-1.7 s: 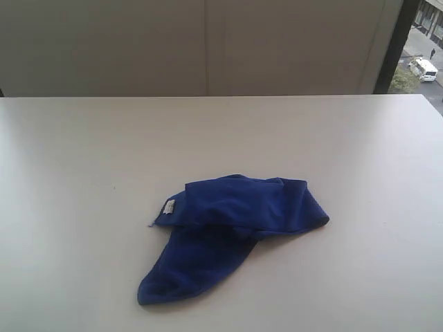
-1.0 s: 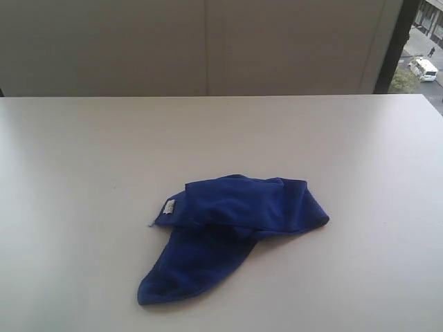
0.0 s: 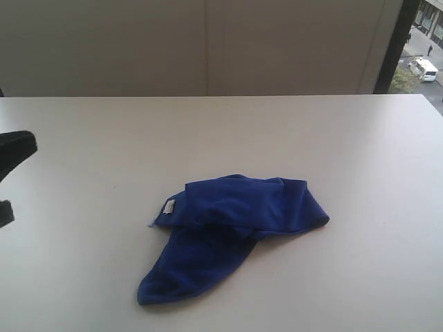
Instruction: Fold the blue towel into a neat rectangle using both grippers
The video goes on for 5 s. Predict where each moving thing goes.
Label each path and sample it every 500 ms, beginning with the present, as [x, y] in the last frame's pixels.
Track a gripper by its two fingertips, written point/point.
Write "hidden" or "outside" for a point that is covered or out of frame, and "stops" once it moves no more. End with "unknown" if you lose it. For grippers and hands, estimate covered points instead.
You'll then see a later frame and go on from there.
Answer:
blue towel: [230, 231] [230, 231] [230, 231] [230, 231] [230, 231] [230, 231] [229, 231] [228, 231] [225, 226] [221, 221] [221, 221]
robot's left gripper: [28, 138]/[30, 139] [78, 88]/[80, 90] [163, 194]/[164, 196] [126, 219]/[127, 221] [123, 242]/[125, 244] [118, 238]/[119, 240] [117, 238]/[119, 240] [115, 237]/[117, 238] [114, 236]/[116, 237] [126, 205]/[146, 234] [150, 184]/[174, 216]
robot's right gripper: outside outside outside outside [306, 173]/[306, 173] [226, 224]/[227, 203] [195, 230]/[194, 205] [198, 210]/[197, 208] [198, 164]/[198, 162] [205, 137]/[205, 135] [207, 140]/[207, 137]

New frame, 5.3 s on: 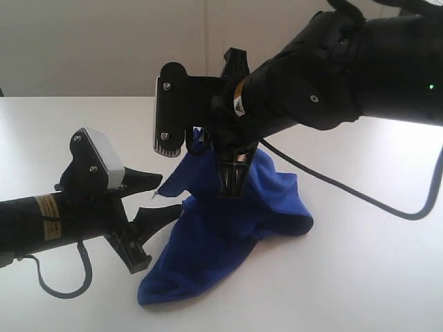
blue towel: [221, 221] [221, 221] [220, 222] [210, 214] [210, 225] [210, 228] [210, 228] [210, 223] [212, 210] [236, 142] [237, 124]
robot's left gripper: [163, 183]/[186, 214] [180, 168]/[193, 183] [164, 174]/[166, 177] [132, 159]/[135, 161] [126, 165]/[128, 168] [123, 171]/[125, 174] [123, 171]/[125, 174] [123, 171]/[125, 174] [128, 160]/[129, 163] [140, 44]/[143, 47] outside
robot's right gripper: [206, 139]/[206, 136] [205, 138]/[206, 136] [217, 143]/[217, 141] [242, 130]/[242, 122] [260, 146]/[269, 119] [255, 166]/[268, 160] [241, 186]/[259, 179] [245, 176]/[246, 175] [270, 121]/[270, 121] [346, 0]/[346, 0] outside

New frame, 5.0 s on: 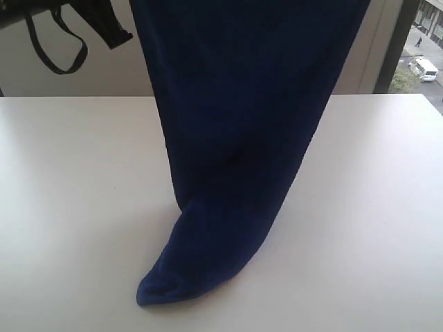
blue towel: [237, 124] [215, 192] [202, 215] [197, 209] [197, 209] [197, 208] [197, 208] [197, 208] [199, 204] [218, 184] [254, 166]
robot's left gripper: outside [120, 112]/[121, 114] [108, 84]/[110, 87] [131, 96]/[132, 100] [138, 103]/[140, 107] [132, 104]/[134, 107] [126, 91]/[129, 93] [127, 92]/[129, 94] [127, 92]/[129, 94] [109, 75]/[133, 104] [133, 137]/[159, 160]
robot's right gripper: outside [374, 5]/[374, 5] [286, 76]/[295, 70] [172, 111]/[184, 77] [139, 121]/[152, 85] [138, 117]/[160, 88] [148, 102]/[171, 77] [128, 111]/[152, 88] [138, 104]/[143, 100] [231, 7]/[232, 6] outside

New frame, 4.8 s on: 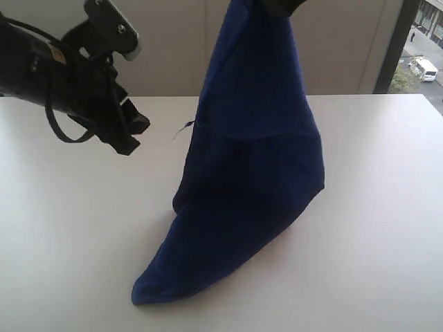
blue towel: [242, 163] [273, 169] [273, 169] [273, 169] [233, 107] [244, 98] [251, 141] [246, 186] [233, 188] [217, 184] [213, 183]
robot's left gripper: [119, 97]/[147, 125] [154, 161]/[178, 183] [212, 165]/[224, 194] [211, 181]/[213, 185] [147, 48]/[150, 51] outside [102, 52]/[105, 56] [149, 145]/[150, 148] [154, 122]/[167, 147] [105, 97]/[126, 120] [105, 71]/[130, 92]
robot's right gripper: outside outside outside outside outside outside [422, 52]/[424, 50] [370, 102]/[371, 101] [374, 135]/[375, 135] [371, 122]/[402, 101] [326, 156]/[326, 156]

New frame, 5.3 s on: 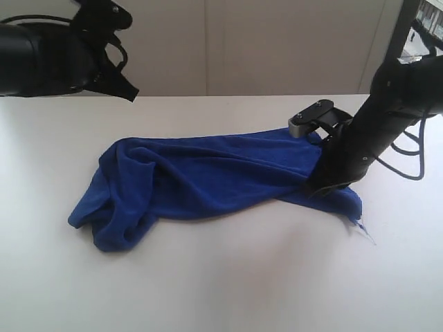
blue towel: [213, 183] [213, 183] [213, 183] [214, 183] [219, 184] [261, 205] [311, 238] stops
robot's left gripper: [93, 59]/[96, 60] [121, 171]/[123, 171] [97, 178]/[99, 178] [97, 178]/[99, 178] [98, 176]/[100, 176] [102, 171]/[104, 171] [119, 167]/[121, 167] [160, 211]/[166, 234] [166, 228]/[174, 257] [175, 222]/[186, 250] [176, 215]/[189, 242]
robot's right gripper: [316, 192]/[316, 192] [307, 194]/[307, 194] [306, 204]/[306, 204] [307, 195]/[307, 195] [319, 214]/[319, 214] [371, 269]/[371, 269] outside [400, 233]/[400, 233] [360, 236]/[360, 236] [329, 249]/[329, 249] [325, 262]/[325, 262]

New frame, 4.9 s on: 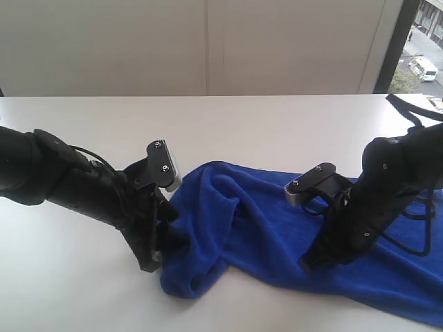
blue towel: [314, 238] [313, 237] [308, 235] [299, 231] [293, 228] stops
robot's left gripper: [176, 217]/[188, 244] [179, 222]/[188, 239] [153, 176]/[154, 179] [141, 134]/[143, 136] [124, 135]/[126, 138] [82, 81]/[113, 110] [148, 132]/[150, 133] [186, 219]/[188, 221] [150, 243]/[153, 244] [168, 229]/[189, 237] [161, 232]/[178, 239]

